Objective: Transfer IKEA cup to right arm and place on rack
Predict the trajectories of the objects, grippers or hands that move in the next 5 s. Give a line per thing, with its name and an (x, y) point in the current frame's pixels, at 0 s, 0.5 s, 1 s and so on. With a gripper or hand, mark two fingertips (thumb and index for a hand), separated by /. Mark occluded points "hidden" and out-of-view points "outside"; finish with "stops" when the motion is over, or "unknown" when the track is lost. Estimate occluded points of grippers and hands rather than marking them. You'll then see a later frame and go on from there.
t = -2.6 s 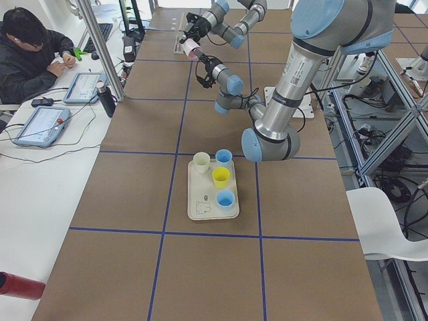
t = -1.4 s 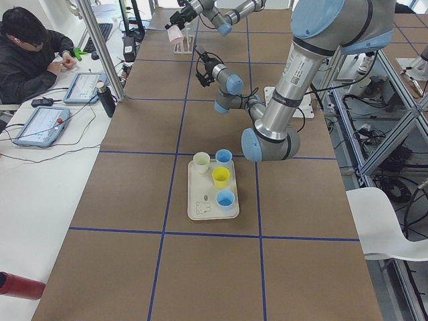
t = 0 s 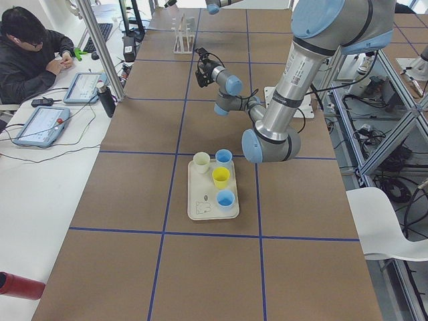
pink cup: (173, 12) (173, 14) (173, 16) (173, 18) (173, 21) stops
robot's left gripper: (200, 65)/(197, 50) (201, 65)/(197, 51) (201, 65)/(198, 51) (201, 66)/(197, 51) (201, 66)/(197, 51) (201, 66)/(197, 51) (202, 67)/(200, 51) (203, 77)/(202, 59) (199, 103)/(202, 85) (192, 131)/(200, 117) (188, 155)/(199, 141)
robot's right gripper: (165, 7)/(166, 2) (164, 9)/(165, 4) (163, 11)/(165, 6) (165, 14)/(167, 9) (167, 16)/(168, 12) (168, 15)/(169, 9) (169, 7)/(169, 3) (170, 5)/(172, 6) (175, 16)/(177, 20) (177, 30)/(179, 34) (180, 38)/(182, 42)

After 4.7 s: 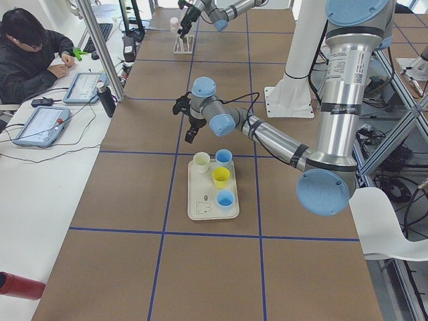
cream cup: (201, 162) (201, 162) (201, 162) (201, 162) (201, 162) (201, 162) (201, 162) (202, 162) (190, 150) (178, 137) (165, 124)
robot's left gripper: (190, 142)/(200, 128) (188, 159)/(198, 146) (187, 165)/(196, 154) (186, 165)/(195, 154) (187, 168)/(196, 157) (189, 170)/(198, 159) (193, 171)/(201, 161) (196, 169)/(200, 164) (194, 168)/(194, 167) (175, 164)/(175, 164) (165, 133)/(165, 132)
robot's right gripper: (178, 34)/(181, 38) (181, 39)/(183, 43) (182, 41)/(184, 46) stops

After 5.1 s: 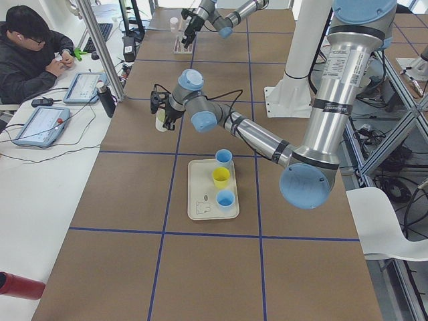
cream cup: (163, 121) (166, 99) (170, 81) (174, 72) (180, 63) (187, 54) (190, 52) (192, 51) stops
robot's left gripper: (165, 127)/(165, 127) (171, 103)/(171, 102) (173, 87)/(173, 87) (179, 76)/(179, 76) (187, 65)/(186, 64) (193, 59)/(192, 59) (194, 57)/(194, 56) (197, 55)/(197, 55) (199, 55)/(198, 55) stops
robot's right gripper: (183, 44)/(185, 48) (181, 42)/(184, 48) (182, 41)/(185, 51) (186, 41)/(188, 54) stops

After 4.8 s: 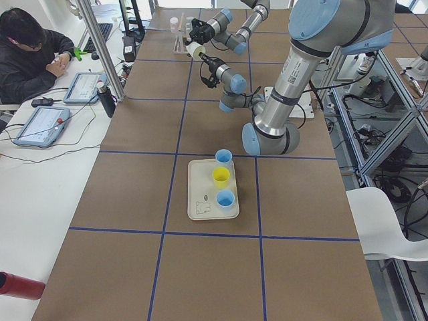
cream cup: (195, 51) (195, 51) (188, 46) (181, 37) (180, 28) (181, 21) (186, 18) (188, 18) (188, 20) (189, 21) (189, 25)
robot's left gripper: (201, 54)/(200, 54) (205, 58)/(198, 51) (206, 60)/(197, 51) (205, 61)/(197, 50) (202, 63)/(197, 50) (201, 68)/(198, 54) stops
robot's right gripper: (186, 44)/(188, 56) (185, 46)/(187, 55) (179, 41)/(181, 50) (166, 32)/(169, 40) (169, 24)/(171, 26) (177, 17)/(178, 13) (180, 14)/(182, 9) (180, 14)/(182, 9) (181, 16)/(182, 11) stops

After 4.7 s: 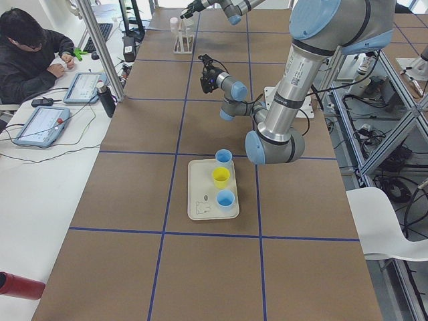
hand on the right: (66, 63)/(68, 67) (64, 63)/(66, 67) (62, 64)/(65, 68) (61, 64)/(65, 68) (61, 64)/(65, 68) (61, 64)/(64, 68) (60, 63)/(64, 67) stops
robot's left gripper: (203, 71)/(200, 57) (203, 71)/(200, 57) (202, 70)/(199, 56) (203, 70)/(202, 52) (204, 86)/(205, 68) (203, 121)/(207, 104) (197, 157)/(208, 142) (192, 186)/(206, 173) (198, 203)/(212, 189) (205, 210)/(218, 196) (210, 211)/(222, 196)
robot's right gripper: (181, 18)/(183, 13) (181, 19)/(183, 12) (182, 19)/(183, 13) (184, 16)/(184, 11) (183, 17)/(184, 16) (181, 23)/(183, 26) (183, 30)/(185, 34) (185, 39)/(188, 43) stops

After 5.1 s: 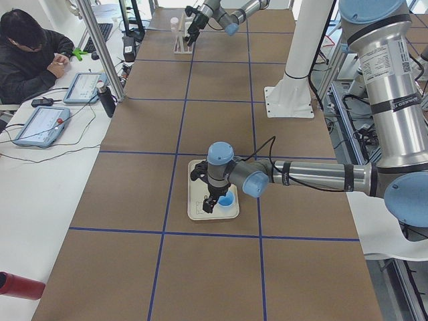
blue cup: (225, 200) (225, 200) (225, 200) (225, 200) (218, 198) (206, 194) (177, 159) (154, 120) (163, 81) (166, 74) (169, 67)
robot's left gripper: (210, 211)/(223, 196) (212, 210)/(224, 197) (214, 210)/(222, 200) (215, 209)/(223, 200) (219, 205)/(221, 203) (205, 198)/(205, 198) (165, 167)/(165, 167) (155, 125)/(155, 124) (167, 90)/(166, 89) (173, 73)/(173, 72) (170, 74)/(169, 74)
robot's right gripper: (186, 42)/(188, 46) (186, 42)/(188, 46) (186, 42)/(188, 46) (186, 42)/(188, 46) (186, 41)/(188, 46) (186, 41)/(188, 46) (186, 41)/(188, 46) (185, 41)/(188, 46) (184, 40)/(187, 45) (179, 35)/(184, 44) (180, 38)/(185, 50)

